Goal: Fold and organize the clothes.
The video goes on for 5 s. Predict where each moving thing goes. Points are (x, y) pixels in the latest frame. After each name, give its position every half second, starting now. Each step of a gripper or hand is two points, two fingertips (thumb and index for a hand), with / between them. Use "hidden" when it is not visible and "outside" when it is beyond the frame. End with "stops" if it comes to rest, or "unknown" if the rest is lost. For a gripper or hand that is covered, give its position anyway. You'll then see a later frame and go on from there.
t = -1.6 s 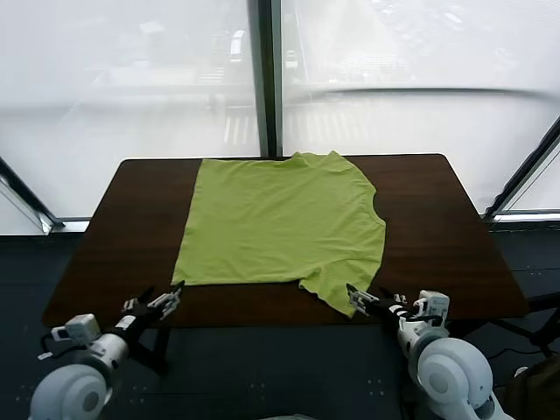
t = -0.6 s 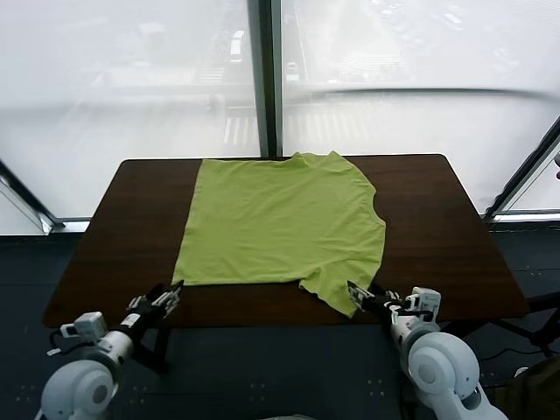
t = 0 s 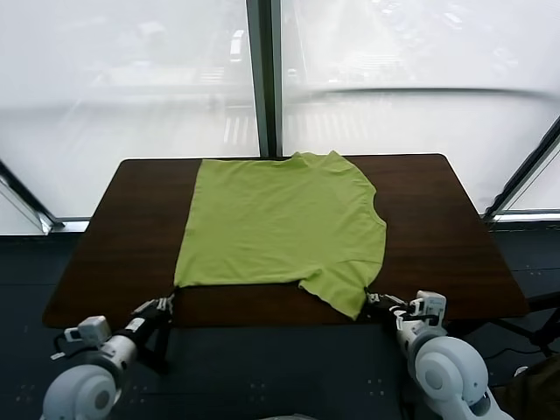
lime green t-shirt: (285, 224) (282, 236) (280, 239) (280, 228) (281, 220) stops
human hand: outside outside outside outside outside outside (558, 132)/(548, 138) (558, 133)/(545, 138) (558, 143)/(550, 148) (558, 151)/(550, 155) (558, 155)/(549, 159)
robot's left gripper: (175, 281)/(178, 280) (163, 291)/(166, 290) (152, 286)/(155, 285) (164, 263)/(167, 262) (161, 225)/(163, 224) (169, 216)/(172, 216) (169, 216)/(172, 216) (166, 218)/(170, 217) (158, 244)/(187, 239) (161, 255)/(190, 250) (168, 253)/(189, 249)
robot's right gripper: (373, 295)/(369, 295) (377, 303)/(373, 303) (372, 267)/(369, 267) (376, 247)/(373, 247) (372, 246)/(369, 246) (366, 231)/(363, 231) (359, 221)/(356, 221) (384, 228)/(353, 233) (392, 249)/(361, 256) (393, 256)/(362, 263) (390, 258)/(369, 262)

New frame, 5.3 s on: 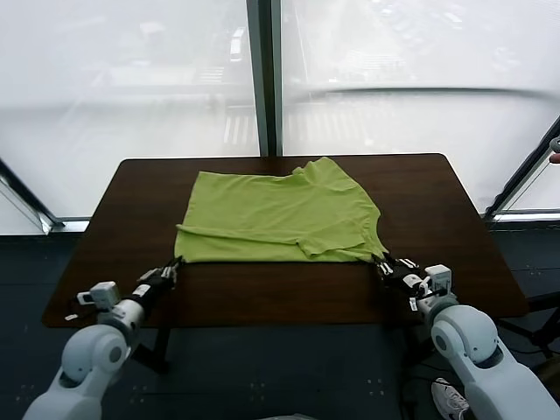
lime green t-shirt: (280, 218) (283, 225) (281, 235) (280, 244) stops
human hand: (558, 154)/(549, 158) outside outside outside (558, 109)/(546, 116) (544, 110)/(527, 121) (540, 112)/(523, 124) (535, 114)/(519, 127) (549, 111)/(532, 122) (557, 117)/(544, 125) (558, 125)/(554, 130)
robot's left gripper: (175, 254)/(182, 252) (171, 268)/(176, 267) (160, 296)/(165, 295) (133, 250)/(167, 243) (163, 197)/(192, 190) (176, 182)/(202, 177) (182, 190)/(207, 186) (192, 191)/(203, 190) (190, 185)/(193, 184) (184, 192)/(187, 192) (178, 201)/(182, 200)
robot's right gripper: (388, 267)/(385, 267) (396, 280)/(393, 281) (403, 256)/(382, 260) (407, 192)/(376, 195) (371, 179)/(345, 183) (360, 186)/(335, 189) (355, 191)/(329, 193) (342, 188)/(339, 188) (343, 181)/(341, 181) (355, 186)/(353, 186) (370, 213)/(367, 213)

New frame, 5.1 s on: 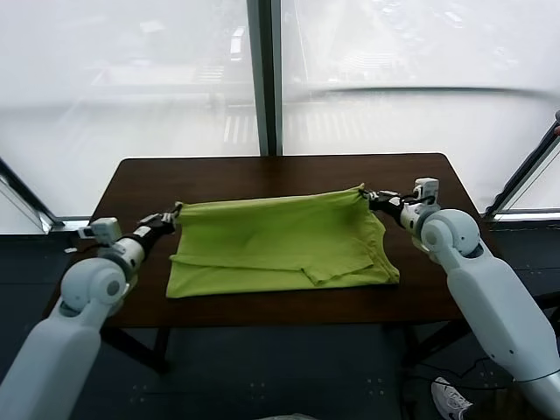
lime green t-shirt: (281, 243) (282, 252) (283, 260) (283, 260) (283, 260) (283, 260) (283, 260) (284, 256) stops
human hand: (558, 126)/(555, 131) outside outside outside (558, 138)/(550, 144) (557, 139)/(546, 145) (557, 139)/(543, 146) (556, 138)/(543, 145) (558, 131)/(546, 136) (558, 149)/(554, 155) (558, 154)/(553, 160)
robot's left gripper: (179, 203)/(183, 202) (179, 230)/(182, 229) (177, 253)/(180, 253) (159, 260)/(181, 258) (161, 236)/(191, 231) (171, 232)/(199, 227) (176, 231)/(202, 226) (182, 227)/(185, 226) (169, 221)/(182, 219) (163, 252)/(191, 245) (169, 261)/(195, 254)
robot's right gripper: (372, 217)/(369, 218) (375, 237)/(373, 238) (374, 255)/(372, 256) (392, 230)/(362, 239) (391, 224)/(362, 227) (387, 227)/(360, 228) (377, 229)/(365, 229) (375, 225)/(372, 225) (392, 205)/(372, 207) (433, 196)/(398, 202) (438, 200)/(403, 205)

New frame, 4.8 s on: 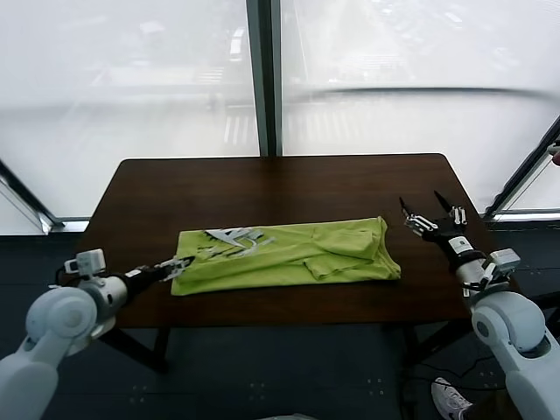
lime green t-shirt: (284, 255) (284, 255) (284, 255) (275, 256) (221, 254) (210, 253) (233, 253) (243, 254) stops
robot's left gripper: (169, 258)/(195, 251) (177, 263)/(202, 256) (184, 262)/(206, 256) (184, 255)/(187, 255) (103, 235)/(107, 235) (152, 224)/(156, 223) (222, 222)/(225, 221) (261, 232)/(264, 232) (272, 249)/(285, 247) (256, 242)/(285, 242) (181, 218)/(214, 220)
robot's right gripper: (437, 198)/(401, 204) (439, 199)/(403, 204) (439, 201)/(403, 206) (447, 201)/(411, 201) (444, 197)/(409, 196) (456, 210)/(418, 208) (484, 224)/(444, 219) (480, 225)/(441, 220) (465, 223)/(427, 221) (410, 218)/(375, 224) (333, 253)/(304, 268)

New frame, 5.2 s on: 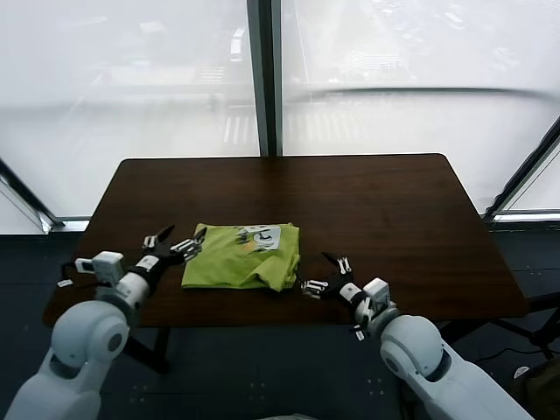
lime green t-shirt: (244, 256) (244, 256) (244, 256) (244, 256) (248, 257) (248, 257) (280, 250) (312, 242) (356, 232) (361, 232) (361, 232)
robot's left gripper: (173, 220)/(207, 222) (166, 224)/(200, 225) (164, 227)/(199, 228) (162, 229)/(197, 230) (163, 233)/(197, 233) (160, 235)/(194, 236) stops
robot's right gripper: (315, 262)/(288, 282) (299, 268)/(277, 299) (287, 270)/(270, 305) (288, 281)/(285, 287) (305, 266)/(290, 282) (312, 258)/(284, 269) (308, 266)/(282, 271) (329, 252)/(326, 253) (403, 243)/(400, 244) (434, 215)/(407, 221) (372, 208)/(339, 221)

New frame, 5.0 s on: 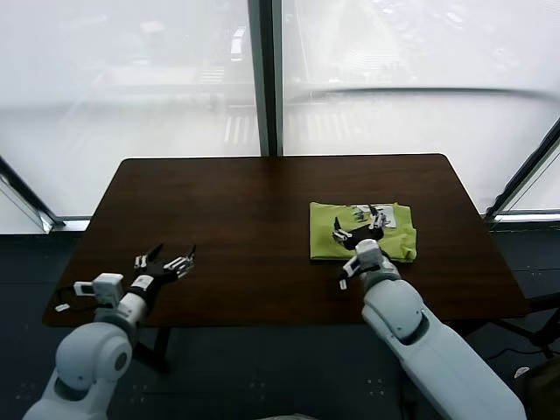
lime green t-shirt: (361, 232) (361, 232) (361, 232) (292, 220) (265, 215) (303, 224) stops
robot's left gripper: (160, 239)/(195, 239) (160, 243)/(195, 243) (159, 243)/(194, 243) (144, 239)/(179, 237) (124, 239)/(160, 235) (133, 232)/(169, 230) (139, 233)/(176, 234) (138, 268)/(179, 276) (123, 294)/(165, 298) (117, 302)/(159, 305) (116, 308)/(159, 313)
robot's right gripper: (372, 208)/(339, 221) (331, 223)/(302, 238) (321, 228)/(306, 236) (258, 207)/(254, 208) (296, 183)/(292, 183) (386, 213)/(357, 211) (410, 193)/(376, 197) (440, 243)/(400, 246) (437, 267)/(397, 269) (423, 275)/(384, 278) (420, 278)/(382, 281)

